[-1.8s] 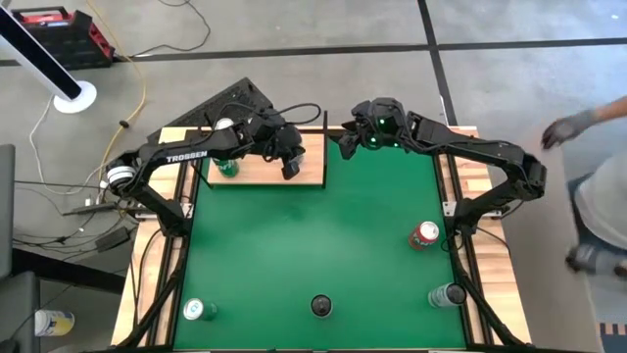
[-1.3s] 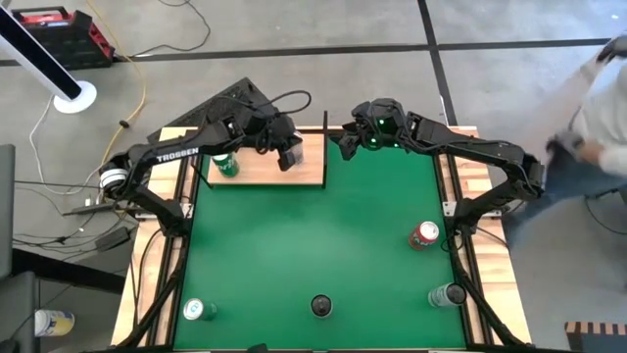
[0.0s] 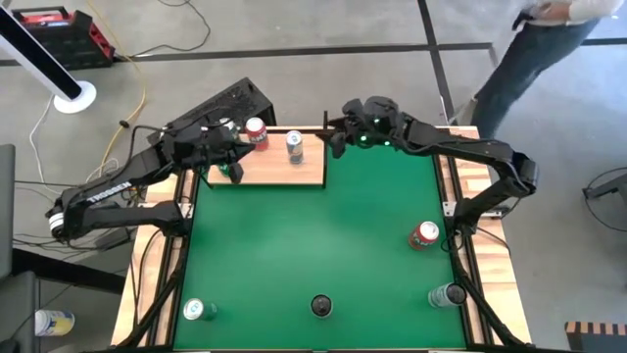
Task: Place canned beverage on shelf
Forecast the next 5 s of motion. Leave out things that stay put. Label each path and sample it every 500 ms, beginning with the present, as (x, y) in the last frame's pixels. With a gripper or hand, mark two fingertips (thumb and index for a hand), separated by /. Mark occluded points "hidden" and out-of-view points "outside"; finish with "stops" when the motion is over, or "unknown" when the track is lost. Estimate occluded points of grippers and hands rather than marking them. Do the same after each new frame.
gloved hand on the right: (520, 15)/(513, 28) (529, 11)/(524, 24) (533, 27)/(529, 40) (529, 35)/(526, 48) (520, 36)/(517, 48) (514, 23)/(510, 36) outside outside outside outside outside
robot's right gripper: (315, 133)/(325, 123) (317, 157)/(325, 144) (299, 148)/(306, 133) (288, 136)/(296, 122) (290, 134)/(300, 117) (292, 137)/(304, 120) (287, 140)/(298, 123) (287, 140)/(298, 123) (287, 140)/(297, 123) (286, 142)/(295, 124) (286, 150)/(291, 131)

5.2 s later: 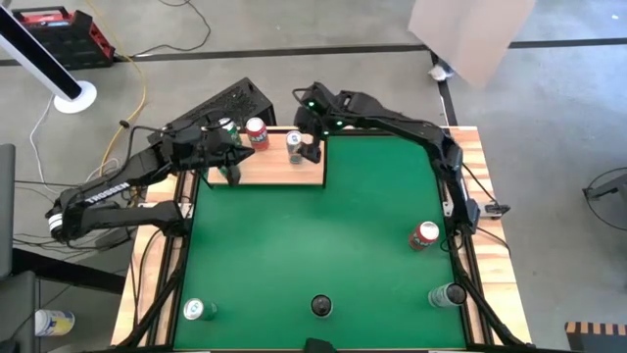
slim silver can: (295, 147) (295, 147) (295, 147) (295, 147) (295, 147) (295, 147) (295, 147) (293, 144) (290, 140) (281, 133) (281, 136)
gloved hand on the left: outside outside outside outside outside (430, 25)/(424, 37) (429, 12)/(424, 24) outside outside outside outside
gloved hand on the right: outside outside (474, 3)/(479, 8) (470, 18)/(474, 25) (464, 38)/(467, 45) (459, 57)/(460, 66) (448, 44)/(449, 56) outside outside outside outside
robot's left gripper: (255, 150)/(255, 150) (284, 141)/(284, 141) (293, 121)/(298, 132) (295, 120)/(304, 139) (295, 124)/(304, 143) (297, 128)/(305, 147) (294, 128)/(302, 146) (294, 130)/(301, 147) (290, 122)/(295, 133) (283, 118)/(286, 129) (283, 120)/(286, 132)
robot's right gripper: (296, 152)/(302, 133) (321, 149)/(326, 128) (336, 152)/(342, 131) (351, 170)/(356, 150) (347, 173)/(353, 153) (345, 170)/(351, 151) (345, 170)/(351, 151) (345, 169)/(351, 150) (345, 168)/(351, 149) (343, 161)/(351, 143) (344, 158)/(352, 142)

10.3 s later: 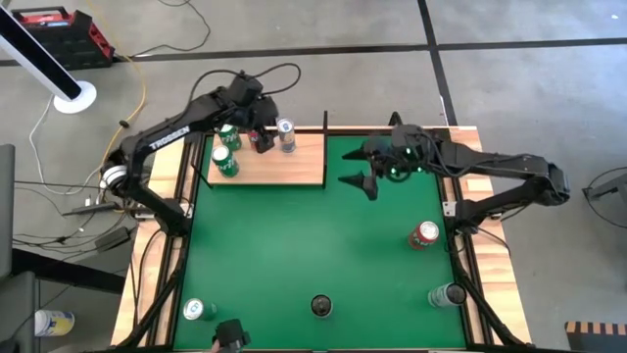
tall white can with black top: (321, 306) (321, 306) (321, 306) (321, 306) (321, 306) (321, 306) (318, 305) (309, 270) (300, 216) (299, 173) (304, 154)
robot's left gripper: (274, 118)/(279, 134) (260, 135)/(262, 152) (243, 149)/(242, 168) (240, 154)/(238, 173) (239, 155)/(237, 174) (240, 154)/(238, 174) (240, 153)/(238, 173) (240, 153)/(238, 173) (240, 153)/(240, 172) (245, 137)/(248, 155) (259, 138)/(262, 154)
robot's right gripper: (338, 179)/(342, 159) (337, 251)/(329, 222) (324, 310)/(317, 281) (319, 324)/(311, 296) (325, 320)/(316, 293) (326, 324)/(317, 298) (320, 319)/(313, 294) (315, 302)/(310, 282) (298, 213)/(299, 194) (298, 163)/(299, 147) (306, 152)/(309, 137)

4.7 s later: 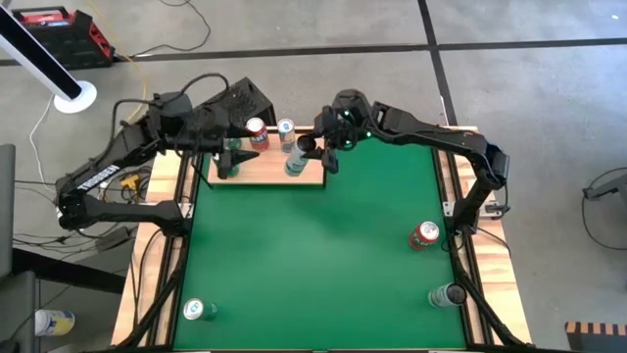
tall white can with black top: (299, 156) (306, 147) (309, 133) stops
robot's right gripper: (301, 157)/(302, 141) (309, 140)/(313, 125) (305, 131)/(310, 117) (307, 126)/(312, 113) (308, 130)/(313, 118) (307, 133)/(311, 121) (310, 134)/(315, 122) (311, 133)/(316, 121) (311, 136)/(317, 120) (313, 132)/(319, 115) (320, 134)/(327, 117)

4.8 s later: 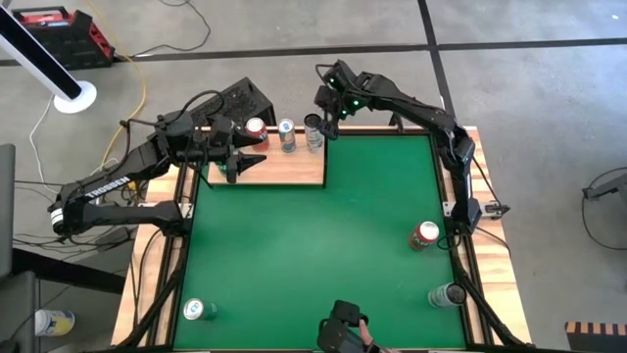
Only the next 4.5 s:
robot's left gripper: (263, 140)/(265, 155) (263, 144)/(265, 160) (265, 156)/(262, 174) (272, 164)/(265, 182) (277, 166)/(273, 183) (279, 177)/(277, 196) (282, 176)/(281, 194) stops
robot's right gripper: (316, 129)/(322, 112) (328, 158)/(334, 141) (354, 224)/(362, 203) (397, 293)/(414, 274) (431, 286)/(448, 269) (444, 287)/(464, 274) (445, 292)/(465, 279) (445, 294)/(464, 281) (444, 299)/(463, 287) (448, 303)/(467, 291)

